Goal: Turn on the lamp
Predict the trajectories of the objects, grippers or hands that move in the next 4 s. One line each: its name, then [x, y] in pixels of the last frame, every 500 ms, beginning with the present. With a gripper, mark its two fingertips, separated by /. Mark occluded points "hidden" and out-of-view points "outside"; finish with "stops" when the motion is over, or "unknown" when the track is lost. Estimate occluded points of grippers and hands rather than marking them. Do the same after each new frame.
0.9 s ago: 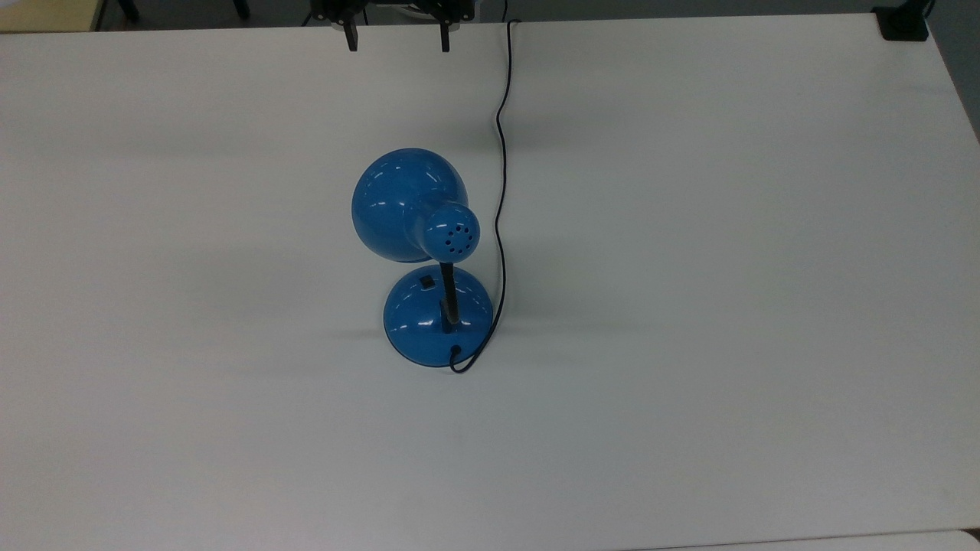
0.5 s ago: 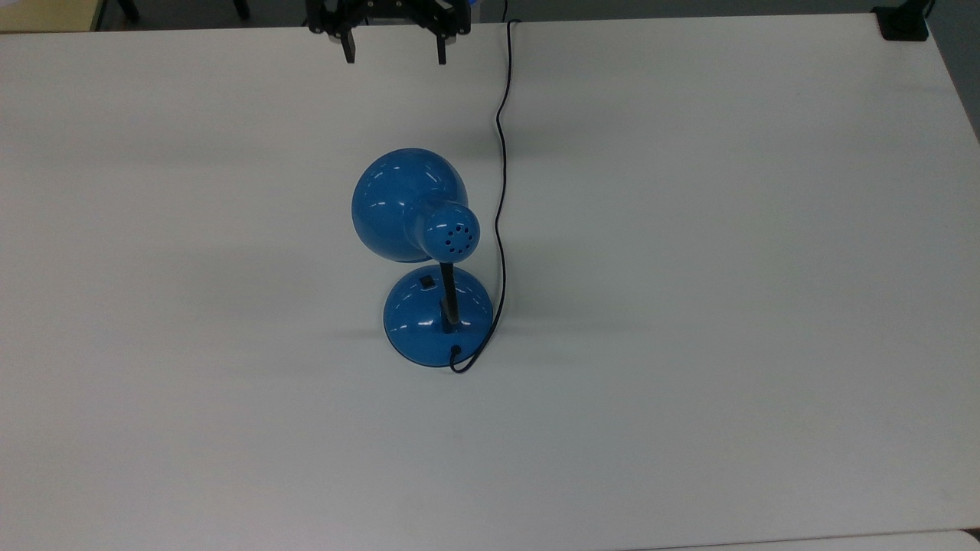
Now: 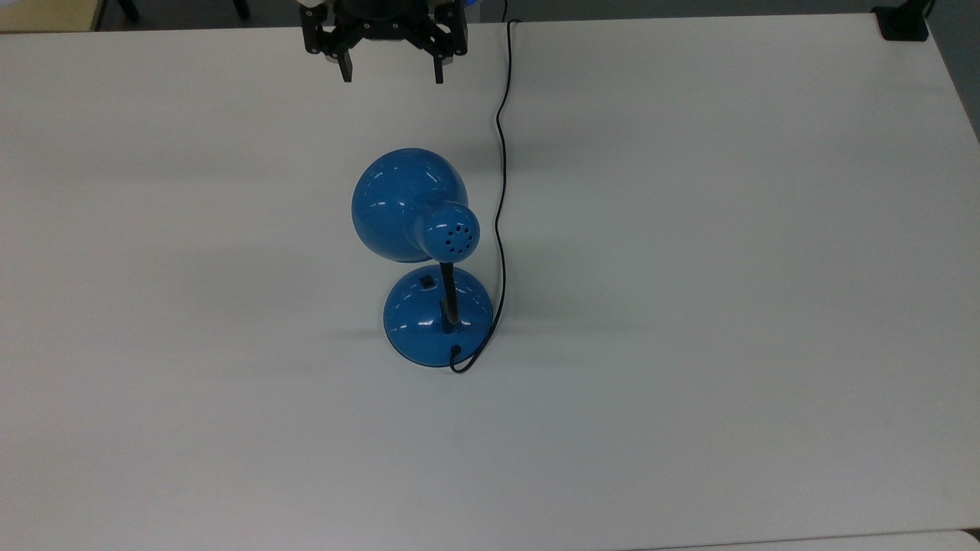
gripper: [353, 78]/[436, 78] [384, 94]/[418, 92] [432, 171]/[432, 171] [452, 237]/[453, 237] [434, 262]/[435, 262] [432, 282]/[433, 282] [438, 301]/[439, 301] [442, 304]/[443, 304] [410, 210]/[411, 210]

